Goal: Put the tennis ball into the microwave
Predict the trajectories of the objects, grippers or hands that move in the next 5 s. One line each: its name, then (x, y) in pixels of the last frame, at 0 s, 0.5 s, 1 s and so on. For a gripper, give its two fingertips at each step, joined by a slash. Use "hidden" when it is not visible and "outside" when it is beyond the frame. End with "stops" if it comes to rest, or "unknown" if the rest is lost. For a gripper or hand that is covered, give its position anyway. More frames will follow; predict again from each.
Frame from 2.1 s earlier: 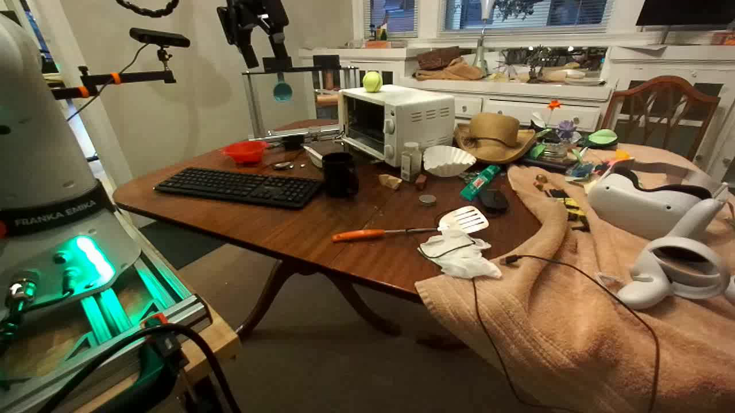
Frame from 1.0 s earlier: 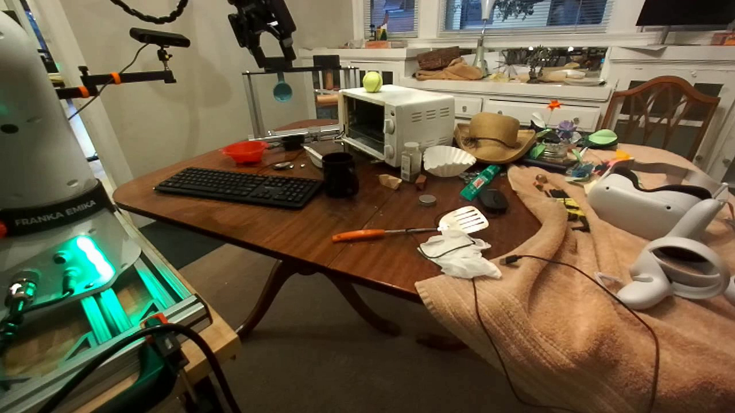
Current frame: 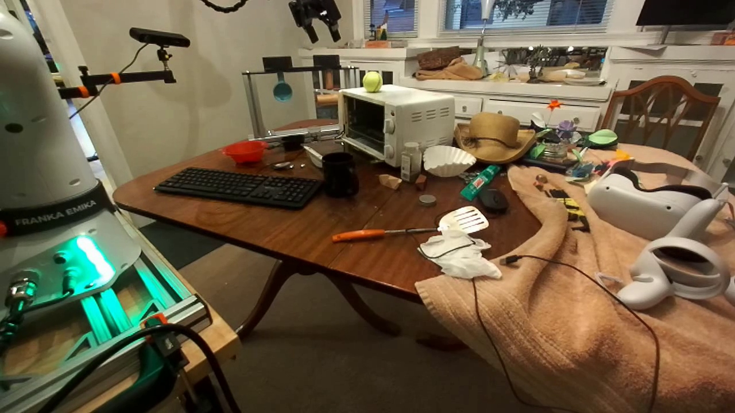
gripper: (337, 40)/(316, 42) (351, 45)/(331, 46) (354, 51)/(334, 51) (363, 70)/(344, 68) (369, 73)/(350, 71) (374, 79)/(357, 76) (378, 82)/(362, 79) (382, 80)/(366, 78) (384, 80)/(368, 79) (382, 82)/(367, 81) (379, 85)/(367, 84)

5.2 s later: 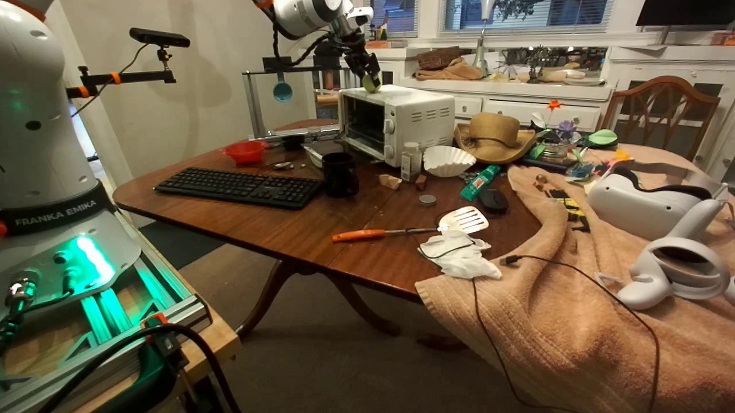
yellow-green tennis ball: (371, 81) (356, 77) (341, 73) (336, 91) (338, 91) (343, 102) (353, 112) (353, 114) (360, 116) (365, 117) (369, 118)
gripper: (378, 85)/(367, 84) (369, 77)/(358, 76) (348, 78)/(338, 75) (342, 97)/(332, 91) (343, 97)/(334, 91) (348, 107)/(337, 101) (357, 119)/(347, 112) (355, 123)/(345, 116) (367, 121)/(357, 115) (373, 123)/(363, 118) (375, 122)/(364, 117)

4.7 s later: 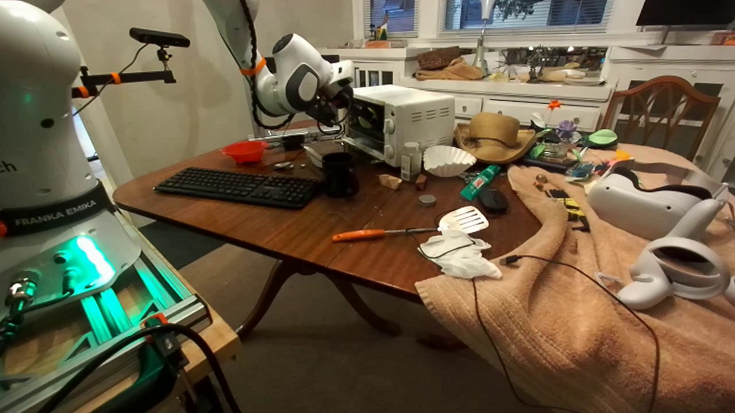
yellow-green tennis ball: (365, 117) (371, 119) (377, 120) (380, 123) stops
gripper: (373, 122)/(363, 117) (378, 123)/(367, 118) (384, 127)/(374, 123) (389, 128)/(379, 123) (392, 128)/(379, 122) (392, 126)/(377, 120) (391, 128)/(376, 122) (380, 128)/(366, 122) (372, 129)/(358, 124) (361, 117)/(347, 111) (357, 94)/(342, 92)

